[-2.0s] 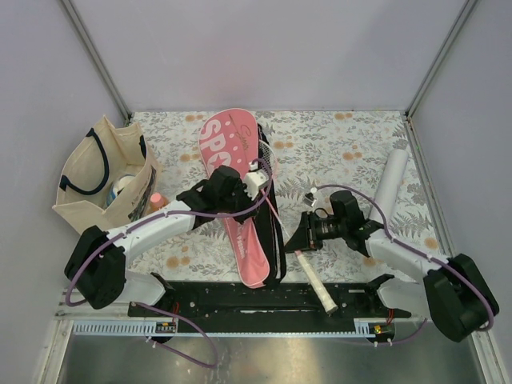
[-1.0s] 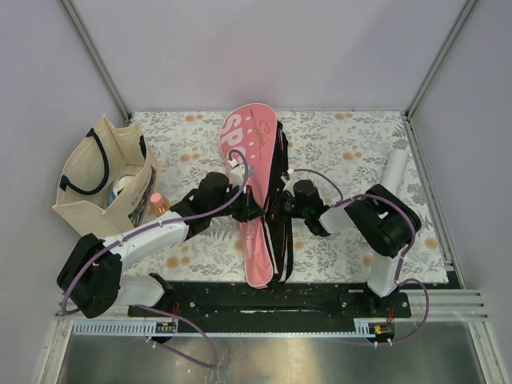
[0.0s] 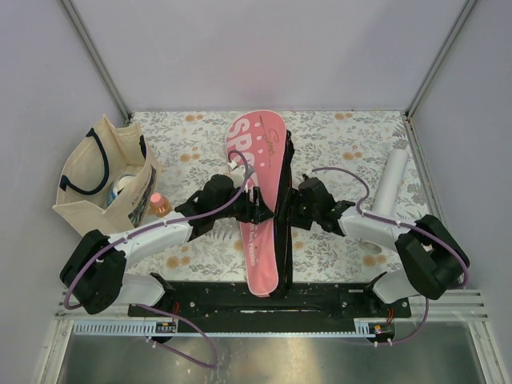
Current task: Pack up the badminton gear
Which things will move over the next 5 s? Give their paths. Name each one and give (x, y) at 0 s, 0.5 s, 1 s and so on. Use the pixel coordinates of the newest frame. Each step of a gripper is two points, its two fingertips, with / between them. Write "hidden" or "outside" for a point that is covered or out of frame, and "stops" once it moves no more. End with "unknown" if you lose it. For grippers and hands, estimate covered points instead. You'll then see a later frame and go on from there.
pink racket bag: (262, 194) (257, 194) (257, 194) (259, 194) (279, 187) (293, 179) (294, 179) (291, 183) (288, 183) (290, 181) (291, 180)
robot's left gripper: (261, 211)/(274, 214) (251, 212)/(266, 214) (240, 215)/(256, 216) (244, 222)/(259, 233) (255, 226)/(268, 249) (253, 230)/(266, 253) (254, 235)/(255, 238) (242, 230)/(242, 230) (240, 226)/(240, 226) (235, 221)/(236, 221) (236, 219)/(236, 219)
robot's right gripper: (273, 217)/(289, 222) (278, 204)/(296, 210) (270, 200)/(283, 205) (276, 200)/(276, 200) (288, 194)/(288, 194) (296, 190)/(296, 190) (297, 189)/(297, 189) (299, 183)/(306, 188) (342, 165)/(352, 168) (330, 194)/(339, 202) (329, 192)/(337, 202)

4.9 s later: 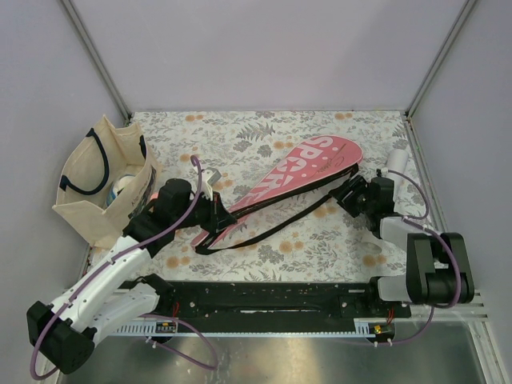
pink racket bag: (291, 180) (291, 180) (289, 179) (289, 178) (290, 180) (289, 180) (290, 177) (288, 176) (285, 177) stops
robot's left gripper: (236, 219)/(236, 219) (235, 217)/(236, 217) (233, 216)/(233, 216) (234, 220)/(235, 221) (241, 222)/(242, 222) (239, 218)/(240, 218) (237, 215)/(238, 215) (236, 213)/(236, 213) (235, 210)/(236, 210) stops
robot's right gripper: (330, 192)/(338, 201) (330, 194)/(330, 194) (331, 177)/(331, 177) (327, 143)/(327, 143) (316, 148)/(319, 151) (328, 133)/(342, 139) (352, 166)/(365, 167) (350, 158)/(362, 152) (350, 155)/(361, 147) (347, 154)/(356, 147) (352, 147)/(352, 147)

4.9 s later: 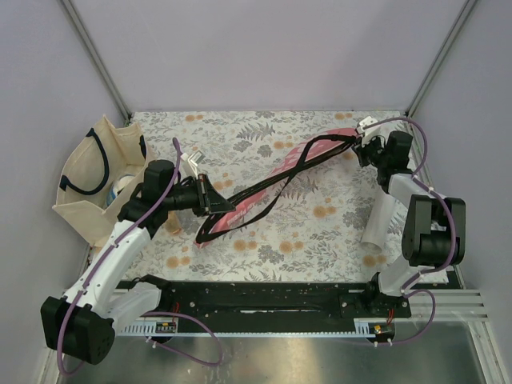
pink racket bag: (282, 177) (274, 177) (279, 173) (288, 171) (295, 171) (297, 174) (301, 174) (311, 167) (314, 162) stops
robot's left gripper: (235, 208)/(235, 208) (232, 206)/(233, 206) (234, 201)/(234, 201) (237, 200)/(237, 200) (240, 201)/(240, 201) (232, 202)/(241, 203) (213, 188)/(228, 189) (202, 209)/(215, 225) (218, 210)/(226, 230) (217, 199)/(226, 217) (225, 210)/(226, 212)
robot's right gripper: (352, 147)/(352, 147) (334, 151)/(334, 151) (296, 172)/(296, 172) (264, 190)/(264, 190) (243, 205)/(243, 205) (239, 216)/(239, 216) (247, 220)/(247, 220) (268, 196)/(268, 196) (270, 194)/(270, 194) (269, 195)/(269, 195) (252, 207)/(252, 207)

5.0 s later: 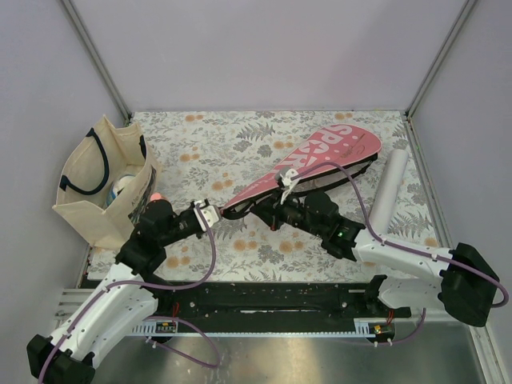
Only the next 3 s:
pink racket bag: (317, 162) (316, 162) (316, 162) (317, 165) (319, 177) stops
robot's left gripper: (225, 210)/(226, 212) (226, 208)/(228, 211) (225, 208)/(226, 210) (226, 206)/(228, 209) (218, 205)/(234, 229) (211, 178)/(232, 198) (191, 177)/(216, 196)
robot's right gripper: (250, 208)/(250, 208) (226, 219)/(226, 219) (222, 216)/(222, 216) (247, 230)/(263, 220) (288, 220)/(307, 216) (314, 203)/(344, 200) (341, 195)/(372, 196)

